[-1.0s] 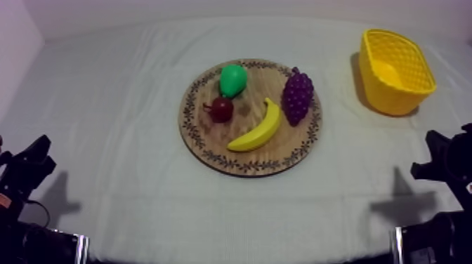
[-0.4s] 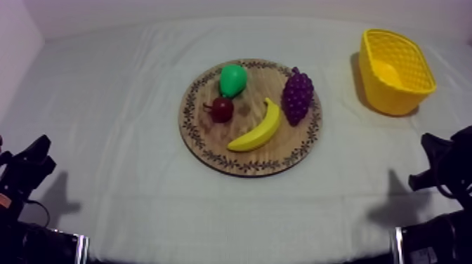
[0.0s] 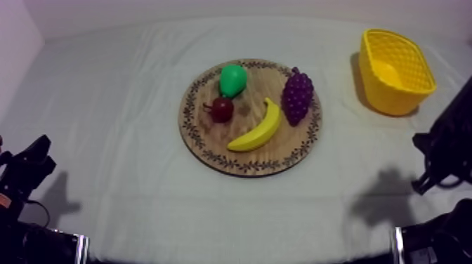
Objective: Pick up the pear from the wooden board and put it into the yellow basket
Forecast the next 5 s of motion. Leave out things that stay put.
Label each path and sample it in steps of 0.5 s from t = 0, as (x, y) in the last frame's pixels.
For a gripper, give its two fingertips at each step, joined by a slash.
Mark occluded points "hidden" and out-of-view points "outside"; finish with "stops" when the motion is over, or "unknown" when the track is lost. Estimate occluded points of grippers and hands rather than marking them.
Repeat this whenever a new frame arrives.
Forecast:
green pear: (233, 80) (233, 80) (233, 80) (233, 80) (233, 80) (233, 80) (232, 81) (231, 80) (244, 61) (308, 1) (390, 7)
red cherry: (221, 110) (221, 110) (221, 110) (221, 110) (221, 110) (221, 110) (221, 110) (221, 111) (218, 108) (223, 104) (220, 100)
robot's right gripper: (419, 134)/(419, 133) (383, 65)/(383, 65) outside outside (222, 11)/(262, 5) (212, 74)/(254, 63) (212, 79)/(251, 71) (213, 85)/(242, 78) (227, 62)/(258, 54) outside (374, 2)/(402, 6)

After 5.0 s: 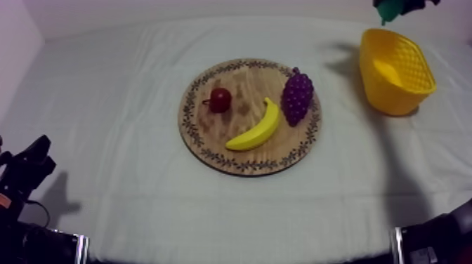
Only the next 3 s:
green pear: (390, 7) (401, 44) (386, 67) (381, 72) stops
robot's right gripper: (374, 2)/(402, 6) (389, 39)/(417, 42) (380, 61)/(413, 63) (396, 33)/(425, 37) (424, 10)/(438, 15) (457, 55)/(458, 55) (436, 129)/(436, 130)

